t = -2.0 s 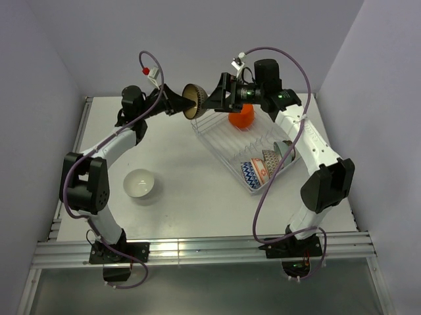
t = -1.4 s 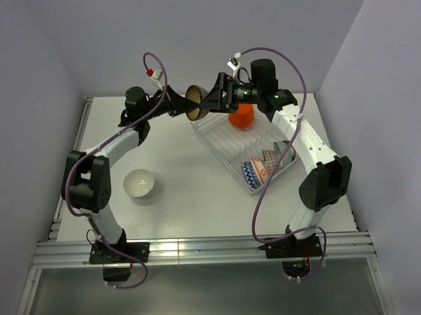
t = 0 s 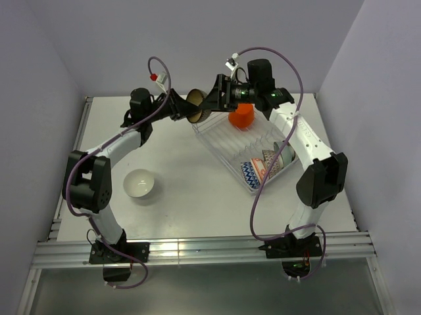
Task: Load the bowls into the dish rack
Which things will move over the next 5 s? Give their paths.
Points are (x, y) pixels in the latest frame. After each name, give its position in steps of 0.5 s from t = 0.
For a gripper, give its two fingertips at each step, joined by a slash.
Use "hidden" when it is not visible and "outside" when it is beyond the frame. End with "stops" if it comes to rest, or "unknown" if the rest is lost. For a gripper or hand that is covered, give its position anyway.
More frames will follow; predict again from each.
dark brown patterned bowl: (199, 106) (199, 108) (201, 108) (201, 108) (204, 108) (212, 109) (227, 114) (239, 123) (242, 131) (240, 135) (239, 135)
robot's left gripper: (200, 110)/(201, 109) (201, 112)/(204, 110) (202, 112)/(203, 111) (203, 112)/(203, 112) (203, 113)/(205, 111) (200, 114)/(207, 110) (189, 114)/(199, 109) (171, 111)/(182, 105) (167, 110)/(178, 104) stops
robot's right gripper: (199, 107)/(209, 109) (199, 107)/(209, 109) (202, 105)/(212, 108) (201, 107)/(211, 109) (201, 107)/(212, 109) (211, 106)/(223, 108) (222, 112)/(237, 111) (229, 123)/(244, 119) (233, 134)/(246, 125) (236, 140)/(247, 128) (236, 138)/(246, 125)

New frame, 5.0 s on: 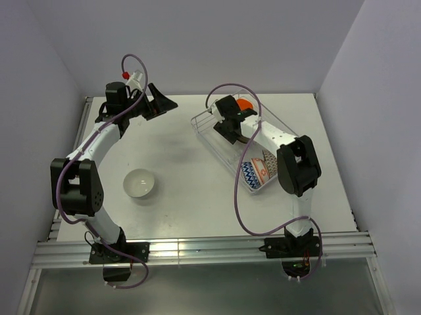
robot's left gripper: (166, 111)/(177, 105) (164, 111)/(175, 104) (163, 111)/(175, 105) (163, 111)/(174, 105) (167, 114)/(176, 109) (196, 122)/(200, 120) (202, 124)/(206, 123) (201, 126)/(204, 125) (196, 115)/(209, 112) (149, 105)/(159, 106) (135, 160)/(145, 169)
robot's right gripper: (236, 137)/(246, 125) (239, 138)/(249, 125) (240, 139)/(250, 127) (234, 142)/(247, 126) (223, 133)/(231, 125) (222, 138)/(222, 138) (229, 140)/(229, 140) (233, 141)/(235, 140) (221, 134)/(236, 128) (217, 113)/(234, 106) (215, 129)/(230, 122)

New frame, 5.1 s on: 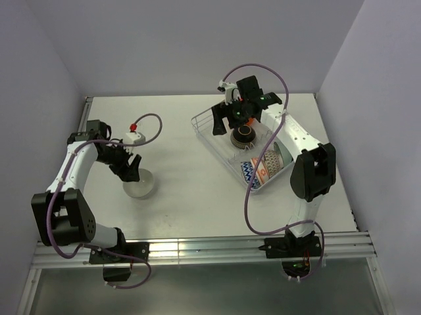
white bowl: (139, 183) (133, 181) (132, 181) (133, 180) (141, 169) (178, 124) (195, 110) (200, 107) (203, 106) (206, 106) (208, 107)
robot's left gripper: (130, 169)/(139, 179) (128, 176)/(137, 186) (126, 160)/(135, 172) (119, 175)/(128, 184) (133, 170)/(133, 170) (173, 122)/(174, 122) (195, 110)/(195, 110) (200, 107)/(200, 107) (201, 108)/(202, 108) (201, 111)/(206, 110) (201, 112)/(207, 109)
robot's right gripper: (213, 134)/(229, 126) (213, 133)/(229, 126) (214, 134)/(229, 126) (213, 135)/(229, 127) (212, 132)/(227, 127) (204, 121)/(218, 123) (201, 111)/(215, 115) (201, 108)/(212, 111) (203, 107)/(213, 110) (207, 104)/(218, 108) (208, 104)/(219, 108)

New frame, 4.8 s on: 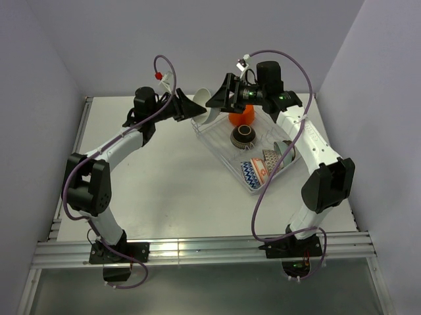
white bowl: (206, 106) (212, 108) (222, 112) (230, 117) (231, 121) (226, 124) (222, 127) (219, 129) (216, 133) stops
robot's left gripper: (201, 112)/(206, 110) (200, 111)/(207, 108) (197, 115)/(205, 112) (195, 114)/(203, 111) (186, 122)/(195, 119) (191, 122)/(193, 122) (191, 122)/(193, 122) (191, 122)/(193, 122) (191, 122)/(193, 121) (192, 122)/(193, 121) (189, 121)/(198, 119)
robot's right gripper: (207, 104)/(218, 108) (211, 106)/(224, 109) (216, 111)/(232, 111) (221, 119)/(237, 116) (218, 125)/(233, 118) (217, 130)/(231, 119) (217, 133)/(229, 120) (215, 136)/(228, 121) (208, 138)/(222, 124) (234, 110)/(245, 108) (244, 113)/(253, 112)

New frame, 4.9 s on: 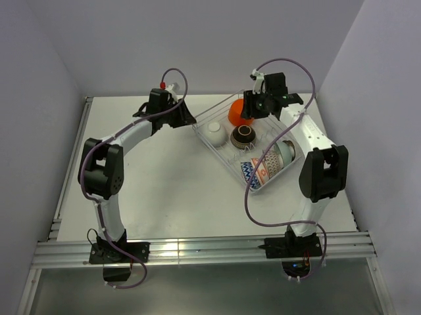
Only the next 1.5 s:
robot's left gripper: (190, 123)/(196, 121) (179, 108)/(195, 107) (148, 122)/(166, 122) (151, 147)/(170, 151)
robot's right gripper: (241, 116)/(250, 115) (256, 104)/(267, 103) (262, 138)/(282, 135) (263, 155)/(283, 150)

